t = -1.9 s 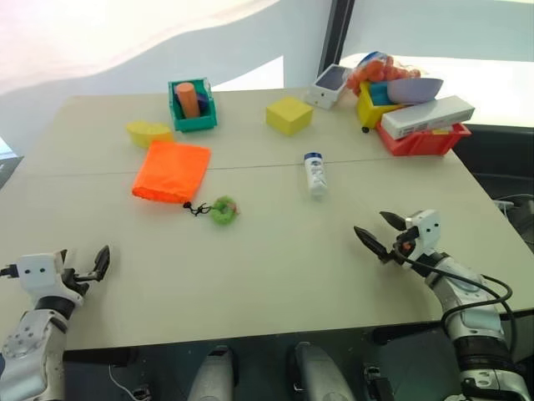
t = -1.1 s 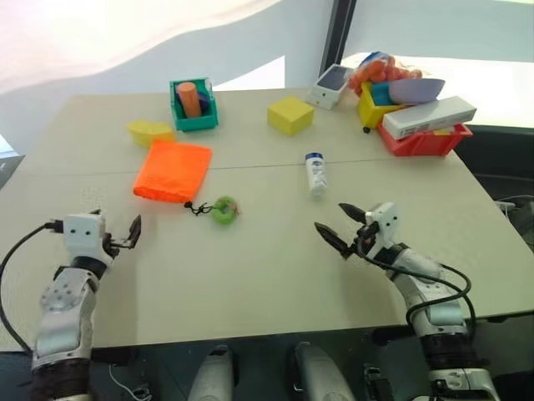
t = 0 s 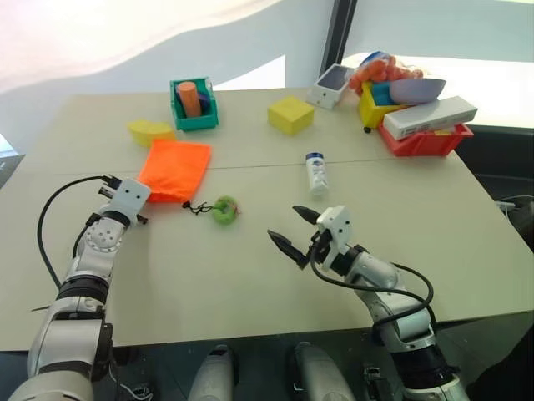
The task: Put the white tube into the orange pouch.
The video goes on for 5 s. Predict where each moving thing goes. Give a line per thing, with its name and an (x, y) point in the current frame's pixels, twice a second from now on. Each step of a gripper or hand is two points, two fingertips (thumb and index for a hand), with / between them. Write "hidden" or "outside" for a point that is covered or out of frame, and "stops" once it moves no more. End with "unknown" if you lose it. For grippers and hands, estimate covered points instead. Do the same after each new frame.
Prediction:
white tube with blue cap: (317, 175) (315, 175) (312, 174) (311, 173) (310, 172) (307, 173) (305, 172) (296, 177) (242, 227) (201, 240) (184, 232)
orange drawstring pouch: (174, 171) (163, 177) (153, 216) (144, 223) (142, 223) stops
green fuzzy ring: (225, 211) (222, 211) (221, 211) (218, 212) stops
left gripper: (139, 191)/(149, 200) (140, 211)/(143, 214) (170, 253)/(173, 255) (156, 256)/(159, 258) (147, 252)/(150, 255) (149, 249)/(151, 252) (151, 248)/(152, 251) (151, 247)/(152, 250) (150, 241)/(152, 243) (150, 235)/(152, 237) (157, 240)/(159, 243)
right gripper: (268, 231)/(292, 206) (286, 207)/(314, 188) (300, 186)/(323, 179) (302, 181)/(322, 178) (305, 181)/(320, 177) (303, 183)/(319, 177) (303, 182)/(318, 177) (296, 187)/(310, 180) (250, 240)/(260, 224) (211, 253)/(219, 234) (190, 244)/(201, 226)
human hand: outside outside outside outside (531, 180)/(526, 174) outside outside (532, 185)/(529, 180) (531, 191)/(526, 186) outside outside

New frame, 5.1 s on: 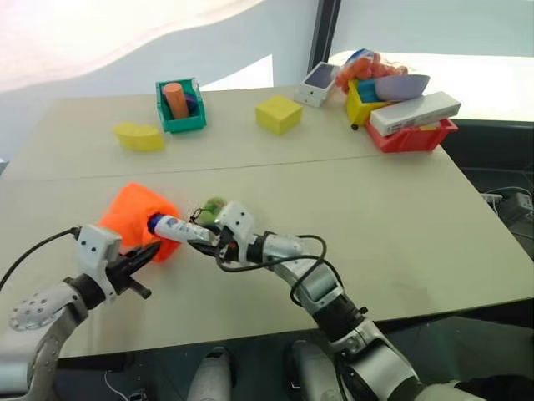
white tube with blue cap: (182, 231) (185, 233) (188, 235) (179, 241) (178, 244) (177, 233) (174, 227) (175, 227) (158, 250) (151, 254) (153, 253)
orange drawstring pouch: (140, 221) (139, 217) (138, 214) (140, 211) (142, 212) (143, 217) (155, 222) (163, 229) (147, 237) stops
green fuzzy ring: (214, 212) (212, 214) (209, 215) (204, 219) (203, 219) (200, 219) (203, 217) hidden (208, 218) (210, 218) (218, 212)
left gripper: (159, 241)/(160, 245) (142, 231)/(145, 234) (126, 220)/(129, 224) (127, 214)/(130, 218) (146, 220)/(150, 223) (165, 227)/(168, 230) (184, 242)/(186, 245) (190, 251)/(192, 255) (130, 254)/(132, 257) (112, 242)/(119, 246) (110, 221)/(125, 227)
right gripper: (187, 241)/(199, 225) (192, 244)/(203, 227) (197, 247)/(208, 229) (189, 252)/(200, 234) (188, 254)/(197, 234) (182, 242)/(192, 224) (181, 239)/(190, 222) (184, 236)/(194, 219) (196, 241)/(211, 211) (208, 234)/(221, 211) (220, 223)/(225, 216)
human hand: outside outside outside outside outside (518, 179)/(511, 177) outside outside (532, 189)/(528, 182) outside outside

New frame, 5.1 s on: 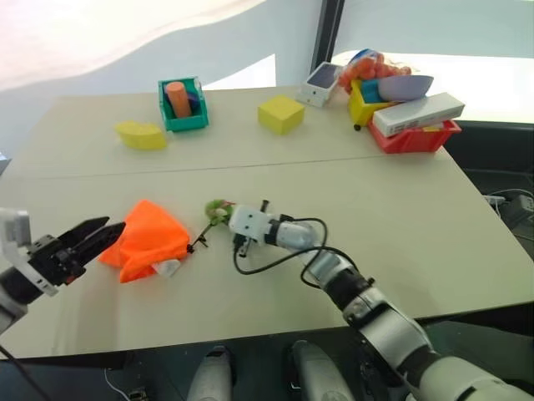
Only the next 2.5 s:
white tube with blue cap: (154, 252) (160, 254) (164, 257) (166, 258) (159, 255) (152, 251)
orange drawstring pouch: (146, 241) (152, 244) (156, 247) (157, 249) (152, 247) (147, 246)
green fuzzy ring: (219, 211) (243, 210) (253, 207) (261, 205) (272, 201) (282, 198)
left gripper: (109, 217)/(126, 223) (149, 213)/(161, 224) (195, 220)/(202, 238) (222, 227)/(226, 247) (213, 236)/(216, 251) (203, 245)/(206, 256)
right gripper: (223, 221)/(225, 217) (246, 220)/(249, 216) (257, 218)/(261, 212) (265, 215)/(269, 209) (276, 208)/(280, 203) (287, 201)/(291, 196)

